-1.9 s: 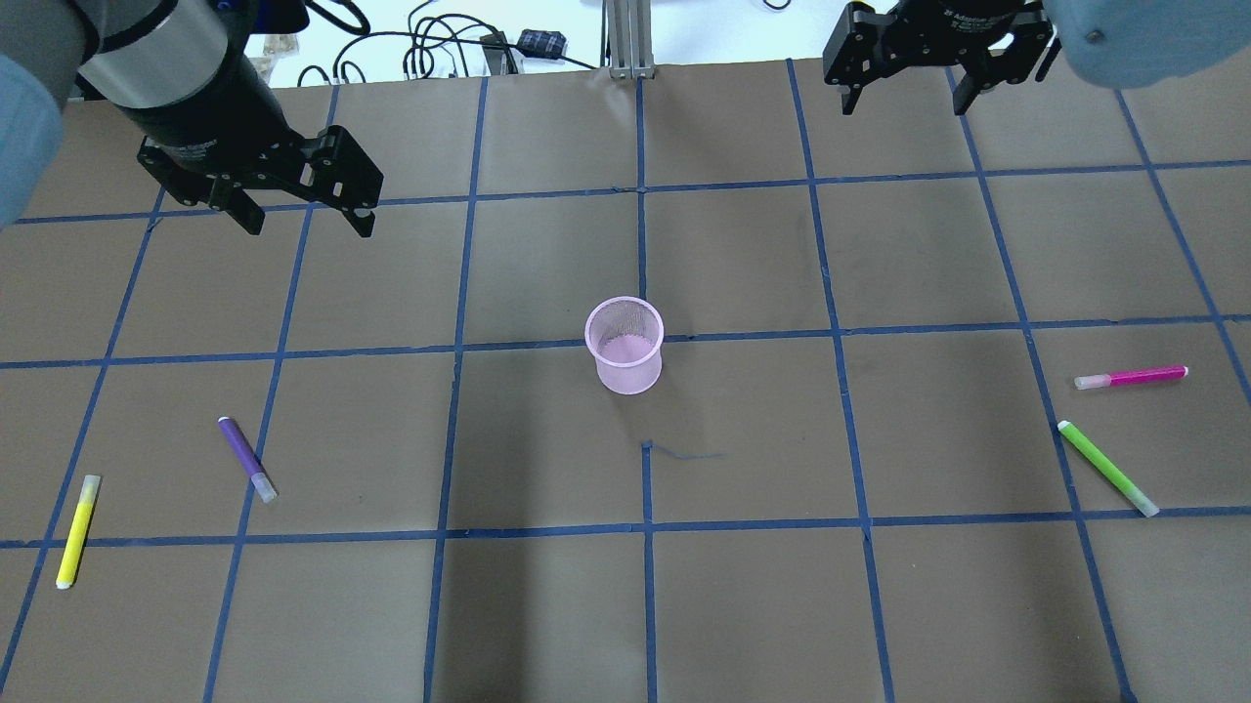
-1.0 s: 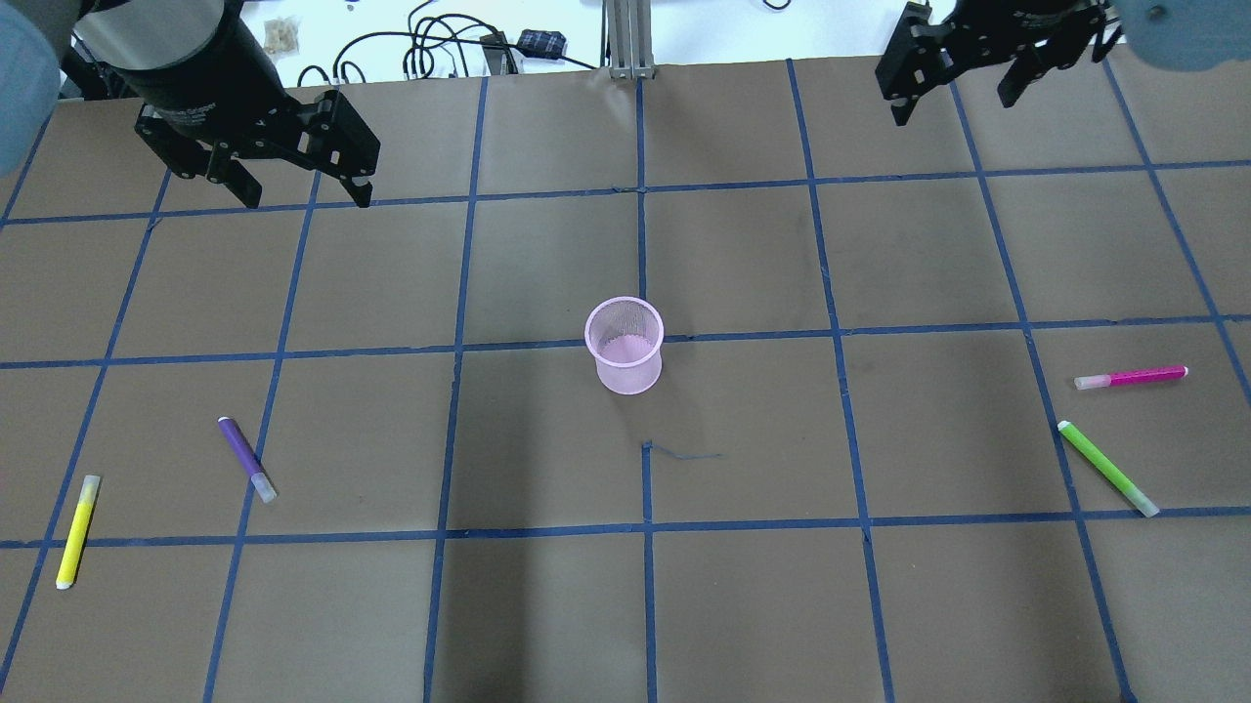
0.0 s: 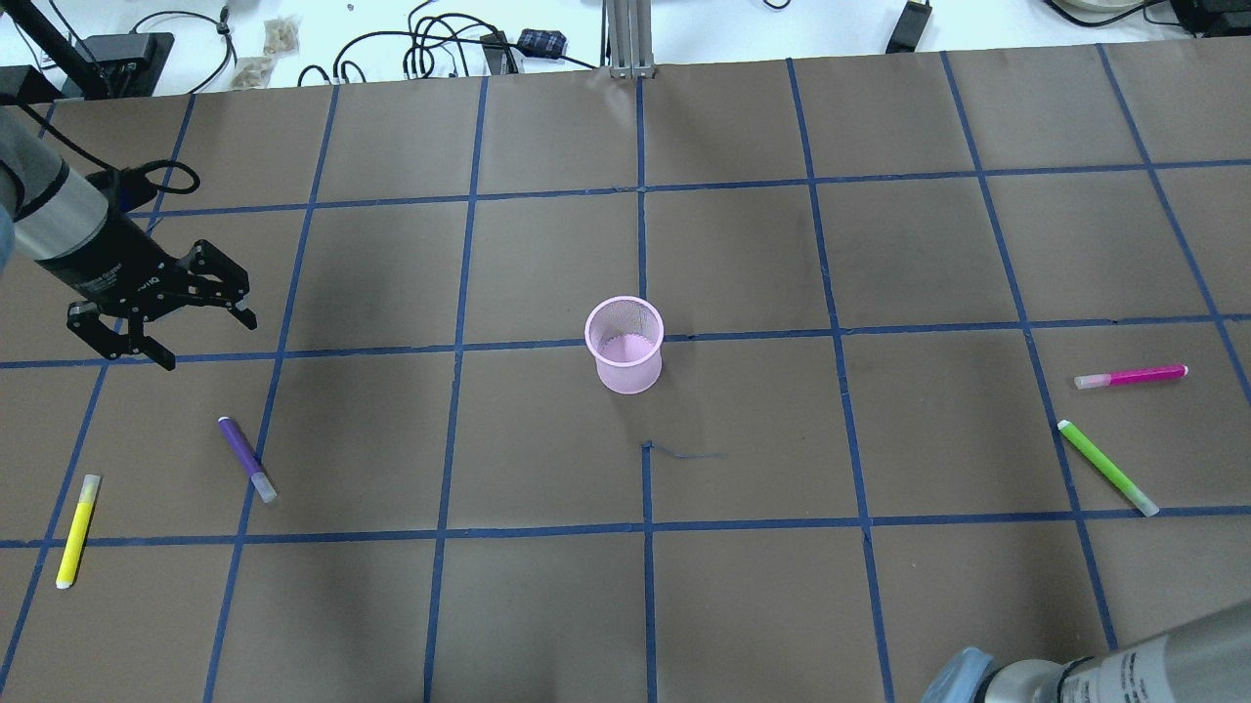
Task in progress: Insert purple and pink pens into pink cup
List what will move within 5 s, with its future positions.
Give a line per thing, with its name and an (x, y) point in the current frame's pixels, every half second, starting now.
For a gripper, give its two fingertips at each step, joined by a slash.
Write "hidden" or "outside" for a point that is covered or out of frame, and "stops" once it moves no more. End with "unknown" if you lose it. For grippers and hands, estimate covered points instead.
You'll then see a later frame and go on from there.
purple pen: (246, 459) (246, 459) (246, 459) (246, 459) (246, 459) (247, 458) (248, 456) (240, 442) (224, 413) (221, 395) (224, 385)
pink pen: (1132, 377) (1132, 377) (1132, 377) (1132, 377) (1132, 377) (1140, 362) (1163, 321) (1137, 235) (1032, 137) (871, 160) (697, 225)
robot's left gripper: (179, 364)/(253, 327) (203, 386)/(267, 346) (199, 410)/(262, 369) (206, 434)/(264, 393) (219, 440)/(264, 410) (218, 442)/(256, 418) (230, 435)/(247, 424) (226, 426)/(239, 419) (199, 381)/(212, 374) (206, 351)/(219, 344) (205, 348)/(219, 341)
robot's right gripper: outside (1230, 326)/(1214, 266) (1169, 356)/(1152, 300) (1176, 382)/(1154, 328) (1165, 393)/(1146, 350) (1159, 384)/(1151, 366) (1181, 364)/(1175, 349) (1191, 267)/(1185, 252) (1025, 168)/(1025, 168) (807, 191)/(807, 191) (690, 259)/(690, 259)

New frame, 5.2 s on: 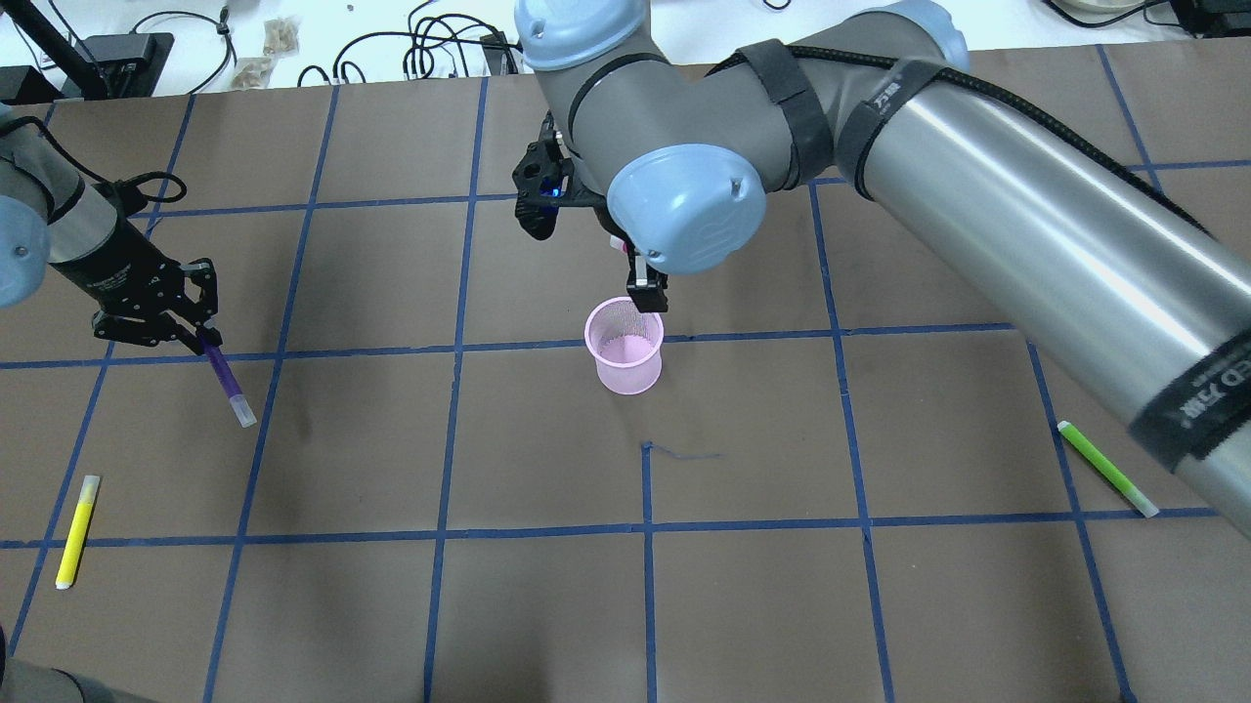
purple pen: (225, 381) (225, 380) (223, 374) (216, 357) (216, 315) (322, 256) (489, 225) (550, 248) (584, 269) (598, 298) (609, 319)
pink pen: (633, 248) (651, 297) (657, 316) (648, 339) (635, 344) stops
robot's left gripper: (205, 348)/(218, 341) (204, 348)/(217, 340) (199, 339)/(213, 332) (192, 330)/(206, 322) (192, 276)/(205, 269) (334, 184)/(348, 177) (463, 188)/(476, 179) (518, 219)/(529, 208) (540, 238)/(551, 227) (557, 273)/(567, 262) (564, 286)/(574, 275)
robot's right gripper: (666, 283)/(666, 283) (678, 326)/(678, 326) (680, 334)/(680, 334) (673, 332)/(665, 302) (732, 226)/(730, 158) (879, 134)/(918, 67) (899, 124)/(979, 79) (895, 135)/(977, 93) (890, 145)/(971, 104) stops

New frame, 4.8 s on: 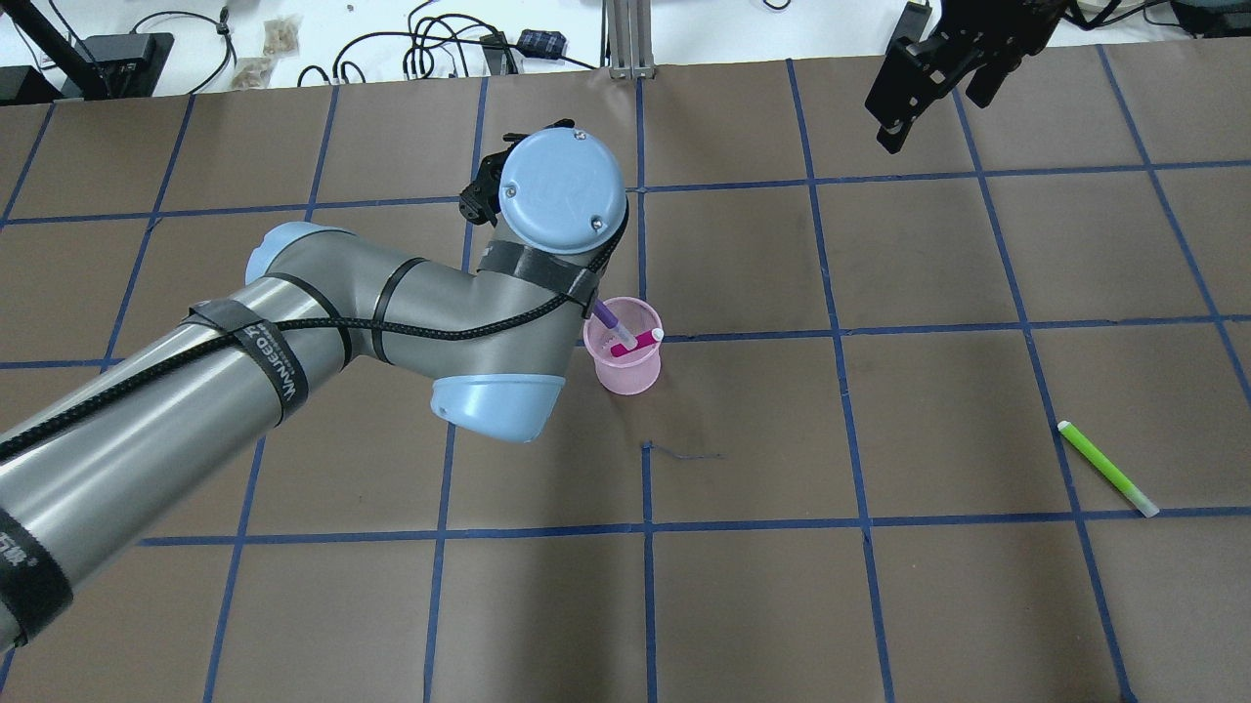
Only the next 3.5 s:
robot's left gripper: (563, 282)/(573, 272) (564, 288)/(575, 278) (555, 294)/(587, 262) (478, 251)/(548, 203) (292, 218)/(393, 194) (208, 204)/(315, 195) stops
robot's right gripper: (890, 146)/(971, 104) (890, 146)/(970, 105) (890, 146)/(970, 105) (890, 146)/(970, 105) (889, 145)/(970, 104) (889, 139)/(973, 101) (884, 119)/(983, 98) (880, 118)/(983, 104)

